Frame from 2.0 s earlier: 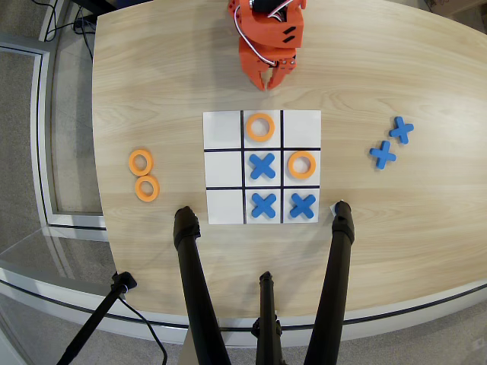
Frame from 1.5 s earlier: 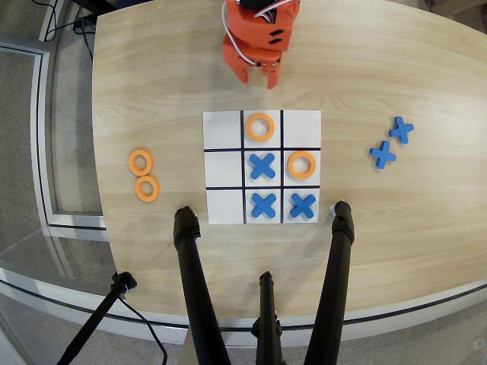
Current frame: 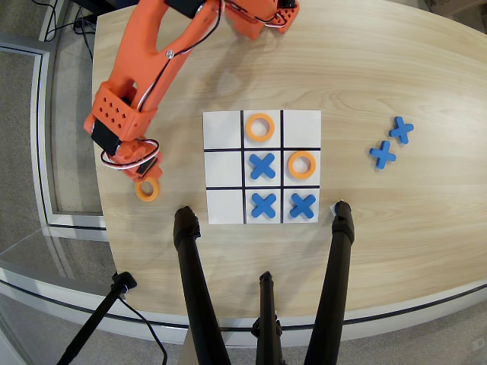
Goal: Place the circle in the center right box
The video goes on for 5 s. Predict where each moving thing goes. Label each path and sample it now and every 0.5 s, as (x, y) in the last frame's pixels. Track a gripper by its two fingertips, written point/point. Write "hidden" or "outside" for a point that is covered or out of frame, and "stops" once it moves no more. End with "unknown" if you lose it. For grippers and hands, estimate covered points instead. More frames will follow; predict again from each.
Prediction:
gripper: (143, 158)/(158, 174) (146, 159)/(160, 174) (148, 157)/(151, 160) (153, 161)/(153, 161) (208, 168)/(208, 168) (252, 157)/(252, 157) (228, 162)/(228, 162) (221, 165)/(226, 168) (224, 154)/(236, 161) (213, 128)/(227, 136) (196, 120)/(209, 130)

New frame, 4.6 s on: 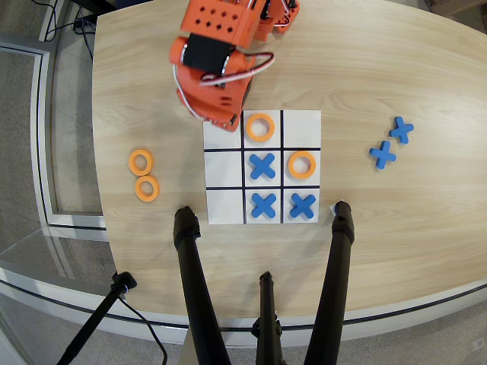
orange ring: (140, 162) (140, 162) (140, 162) (140, 162) hidden (140, 162) hidden hidden (175, 154) (230, 170) hidden
gripper: (214, 120)/(229, 127) (180, 125)/(193, 136) (128, 157)/(148, 177) (138, 163)/(157, 181) (148, 166)/(167, 184) (140, 160)/(157, 178) (144, 154)/(156, 167) (152, 153)/(153, 155) (174, 161)/(176, 164) (244, 172)/(248, 174) (232, 180)/(234, 181)

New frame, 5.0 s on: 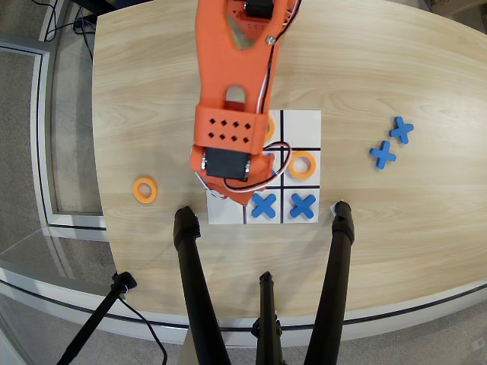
gripper: (232, 180)/(234, 181) (227, 173)/(229, 175) (234, 174)/(236, 175) (233, 176)/(238, 180) (210, 191)/(222, 199) (226, 111)/(239, 117) (236, 85)/(237, 85) (205, 78)/(205, 78) (188, 28)/(188, 28) (191, 9)/(191, 9) (191, 9)/(191, 9)

